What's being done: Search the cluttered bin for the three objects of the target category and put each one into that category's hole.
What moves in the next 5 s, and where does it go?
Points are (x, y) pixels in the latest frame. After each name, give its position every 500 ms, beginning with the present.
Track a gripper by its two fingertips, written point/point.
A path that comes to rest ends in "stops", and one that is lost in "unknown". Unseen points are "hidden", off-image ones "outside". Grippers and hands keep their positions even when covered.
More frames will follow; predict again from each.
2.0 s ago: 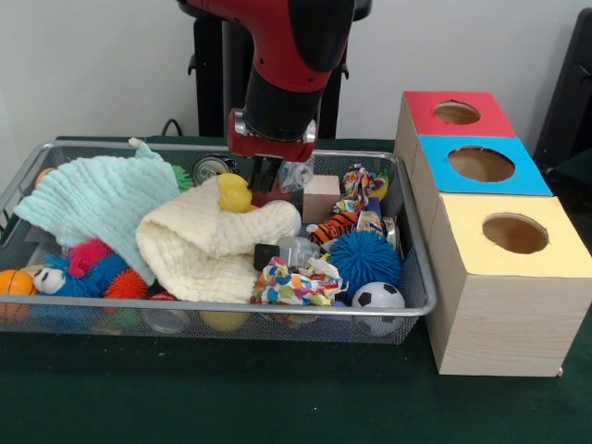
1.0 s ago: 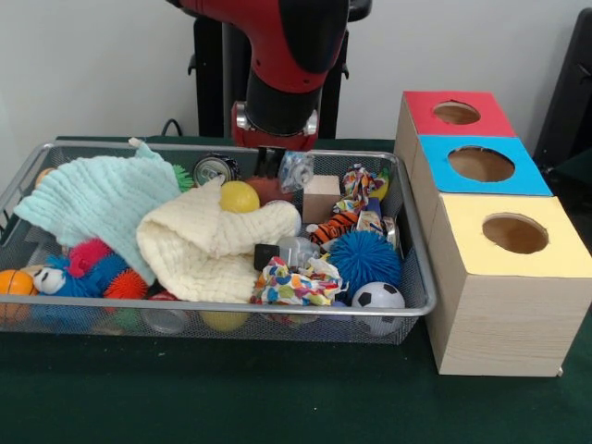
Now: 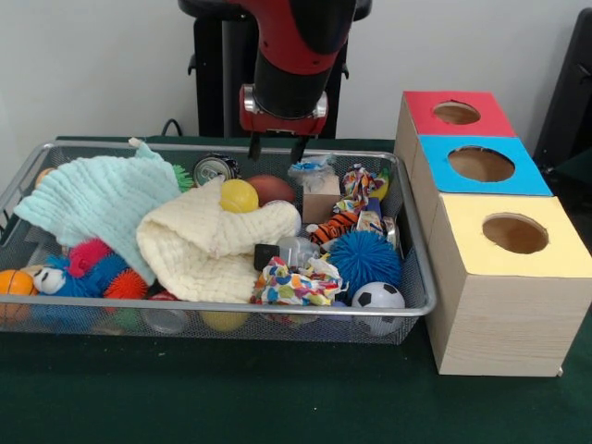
crushed clear plastic bottle: (313, 172) (314, 172) (314, 172) (313, 172) (318, 170) (321, 169) (321, 169) (319, 168) (321, 166) (313, 165) (302, 165)
gripper: (284, 160)/(254, 159) (302, 157)/(273, 156) (299, 157)/(270, 156) (280, 168)/(250, 167) (288, 184)/(258, 185) (310, 190)/(280, 194) (312, 190)/(283, 193) (322, 186)/(292, 190) (337, 166)/(308, 170) (323, 156)/(293, 159) (311, 166)/(282, 169)

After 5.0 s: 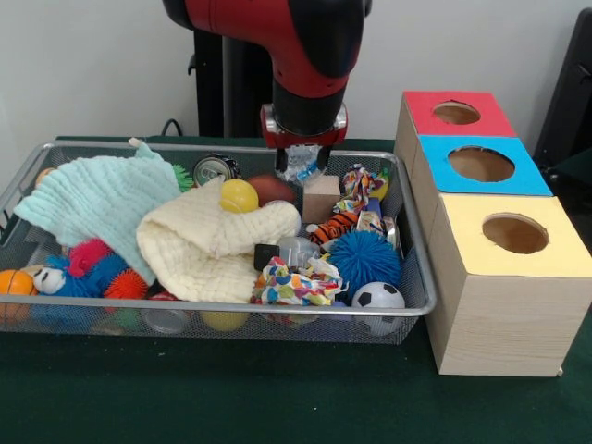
crushed clear plastic bottle: (302, 165) (296, 169) (293, 170) (298, 162) (304, 149) (304, 146) (306, 150) (306, 153) (303, 154) (299, 157) (295, 164)
gripper: (311, 168)/(282, 170) (305, 180)/(277, 182) (301, 181)/(273, 183) (305, 174)/(276, 176) (315, 149)/(286, 152) (309, 150)/(280, 153) (293, 160)/(289, 160) (290, 162)/(290, 162) (288, 163)/(288, 163) (285, 165)/(285, 165) (284, 171)/(284, 171)

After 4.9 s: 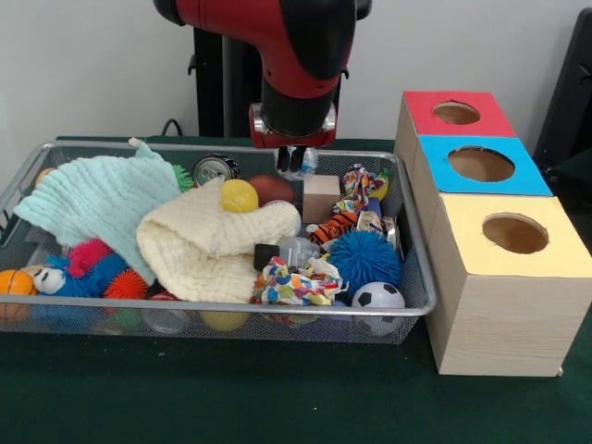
crushed clear plastic bottle: (297, 161) (288, 179) (282, 185) (284, 183) (284, 182) stops
gripper: (284, 170)/(284, 170) (280, 181)/(280, 181) (261, 201)/(261, 201) (244, 211)/(244, 211) (236, 210)/(236, 210) (244, 183)/(244, 183) (241, 174)/(241, 174) (239, 176)/(239, 176) (248, 182)/(248, 182) (260, 176)/(229, 174) (255, 176)/(224, 175)

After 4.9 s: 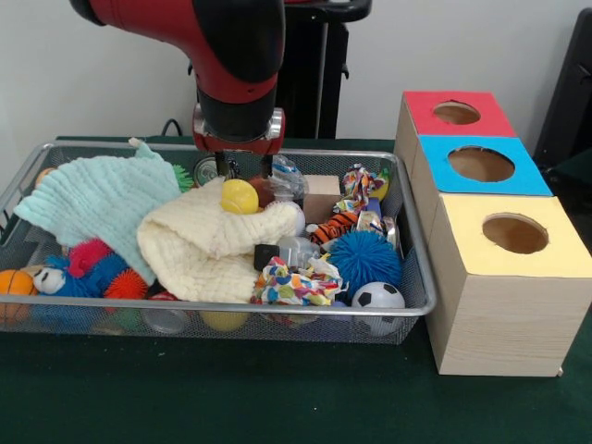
crushed clear plastic bottle: (284, 178) (284, 179) (284, 180) (284, 181) (285, 181) (290, 180) (300, 182) stops
yellow tennis ball: (239, 199) (239, 199) (239, 199) (240, 197) (244, 194) (248, 190) (242, 195) (241, 201) stops
gripper: (254, 175)/(223, 174) (261, 183)/(230, 183) (265, 187)/(234, 188) (268, 183)/(237, 184) (271, 175)/(241, 176) (284, 171)/(256, 172) (301, 174)/(273, 176) (308, 180)/(280, 182) (304, 180)/(284, 182) (304, 180)/(284, 182) (307, 181)/(279, 184)

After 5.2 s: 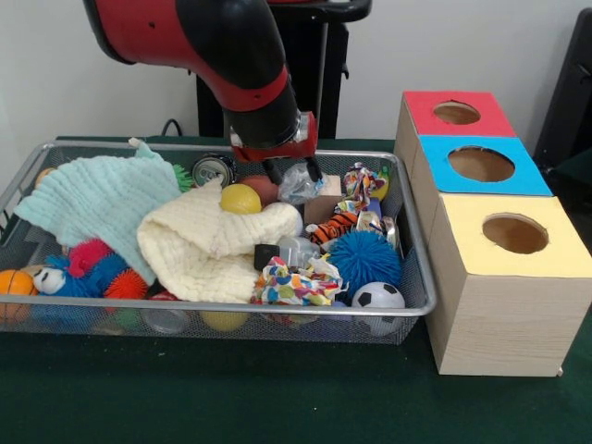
crushed clear plastic bottle: (302, 184) (301, 184) (298, 186) (297, 188) (296, 190) (294, 191) (296, 190) (305, 188) (309, 176) (344, 156) (381, 141)
gripper: (307, 180)/(278, 183) (307, 181)/(278, 184) (299, 183)/(278, 185) (301, 185)/(280, 188) (296, 187)/(275, 190) (292, 186)/(272, 189) (295, 185)/(276, 189) (304, 179)/(285, 185) (309, 164)/(290, 172) (345, 142)/(324, 152) (386, 127)/(364, 137)

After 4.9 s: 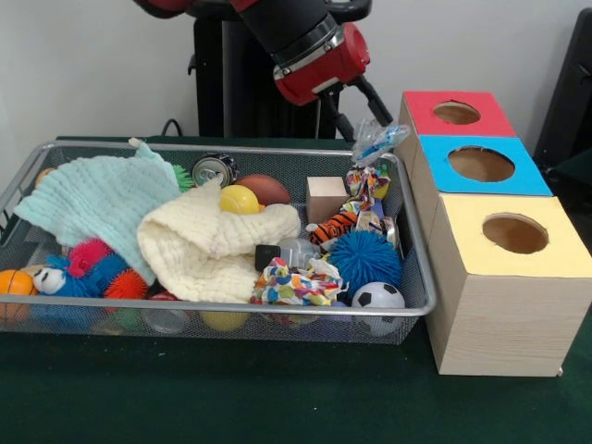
crushed clear plastic bottle: (378, 142) (403, 140) (418, 146) (431, 151) (456, 150) (488, 154) (504, 152) (510, 151) (506, 144) (494, 135) (496, 137)
gripper: (378, 129)/(356, 139) (403, 126)/(381, 136) (417, 130)/(394, 141) (427, 136)/(403, 147) (453, 136)/(429, 146) (485, 139)/(461, 149) (502, 137)/(477, 147) (508, 136)/(484, 146) (505, 131)/(481, 140) (494, 123)/(470, 131) (495, 125)/(471, 133)

